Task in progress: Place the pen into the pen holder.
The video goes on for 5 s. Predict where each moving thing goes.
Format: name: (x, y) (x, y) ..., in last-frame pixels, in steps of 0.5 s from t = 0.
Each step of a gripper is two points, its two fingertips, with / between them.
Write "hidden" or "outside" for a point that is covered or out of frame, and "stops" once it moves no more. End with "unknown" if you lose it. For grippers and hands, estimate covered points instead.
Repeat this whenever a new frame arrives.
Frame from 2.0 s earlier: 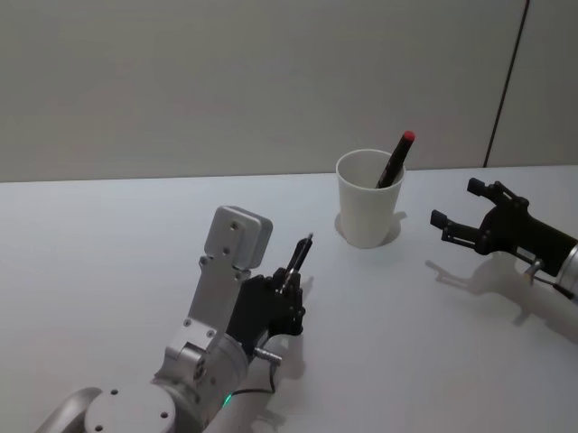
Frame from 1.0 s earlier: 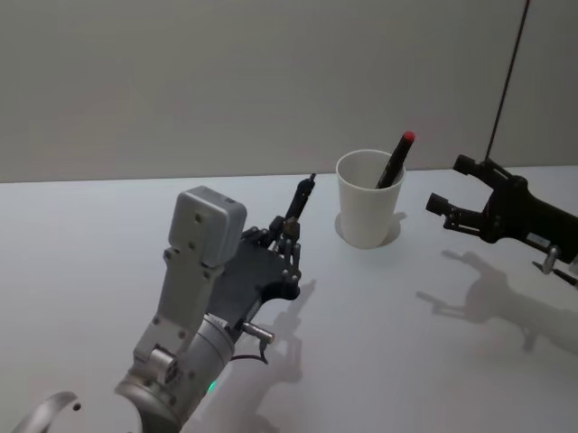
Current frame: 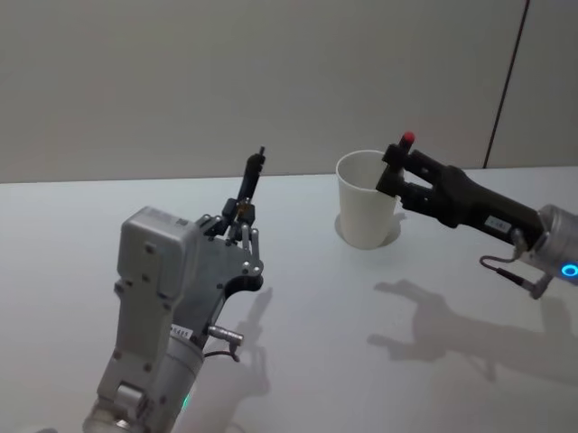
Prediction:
black ballpoint pen: (241, 210) (235, 207) (254, 211) (256, 209) (253, 211) (252, 212) stops
robot's left gripper: (234, 206)/(246, 210) (230, 204)/(241, 208) (250, 207)/(261, 212) (252, 204)/(264, 209) (250, 207)/(261, 212) (247, 208)/(258, 213) stops
robot's right gripper: (381, 177)/(387, 150) (356, 165)/(360, 149) (334, 169)/(337, 156) (303, 181)/(305, 168) (286, 185)/(287, 172) (275, 187)/(274, 174) (264, 190)/(262, 176) (254, 193)/(253, 178) stops

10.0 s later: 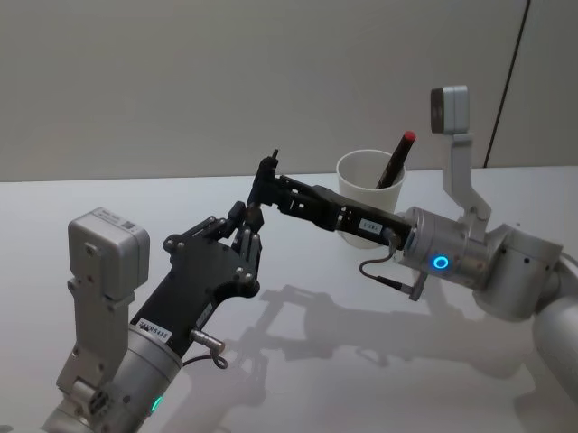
black ballpoint pen: (250, 214) (250, 214) (250, 212) (250, 212) (250, 212) (251, 212) (251, 212) (252, 212) (252, 212) (254, 209) (275, 184)
robot's left gripper: (245, 210)/(256, 214) (245, 210)/(256, 214) (245, 210)/(256, 214) (245, 210)/(256, 214) (245, 210)/(256, 214) (245, 210)/(256, 214) (245, 210)/(256, 214) (245, 210)/(256, 214) (238, 204)/(267, 216) (222, 197)/(284, 222) (218, 196)/(287, 224)
robot's right gripper: (256, 189)/(256, 175) (254, 185)/(255, 177) (257, 183)/(257, 181) (258, 183)/(258, 181) (258, 183)/(258, 181) (258, 183)/(258, 181) (258, 183)/(258, 181) (258, 183)/(258, 181) (258, 183)/(258, 181) (258, 183)/(258, 181) (276, 160)/(276, 157)

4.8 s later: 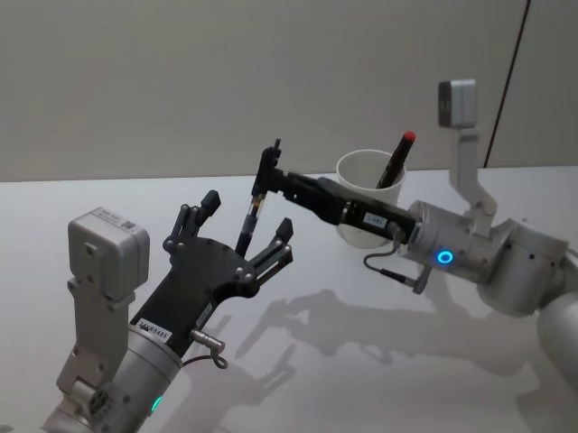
black ballpoint pen: (256, 205) (303, 154) (348, 114) (388, 88) (428, 63) (427, 80) (409, 103) (389, 128) (378, 150) (368, 170) (363, 179)
robot's right gripper: (263, 175)/(263, 173) (308, 126)/(309, 123) (372, 69)/(375, 66) (414, 40)/(419, 35) (434, 37)/(441, 31) (428, 54)/(436, 48) (408, 75)/(415, 69) (388, 99)/(394, 93) (372, 123)/(379, 117) (364, 143)/(370, 137) (351, 155)/(373, 136)

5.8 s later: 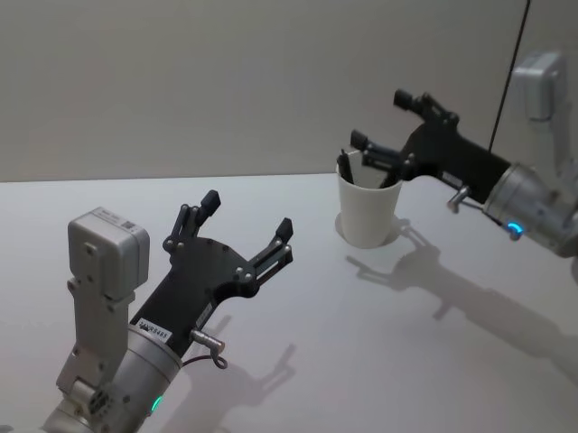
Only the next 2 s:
black ballpoint pen: (355, 195) (361, 191) (368, 187) (374, 183) (374, 183)
robot's left gripper: (218, 196)/(287, 225) (218, 196)/(287, 225) (219, 196)/(288, 224) (229, 185)/(294, 213) (237, 168)/(298, 197)
robot's right gripper: (354, 134)/(396, 94) (391, 94)/(442, 51) (413, 86)/(469, 46) (419, 120)/(476, 87) (431, 162)/(490, 136)

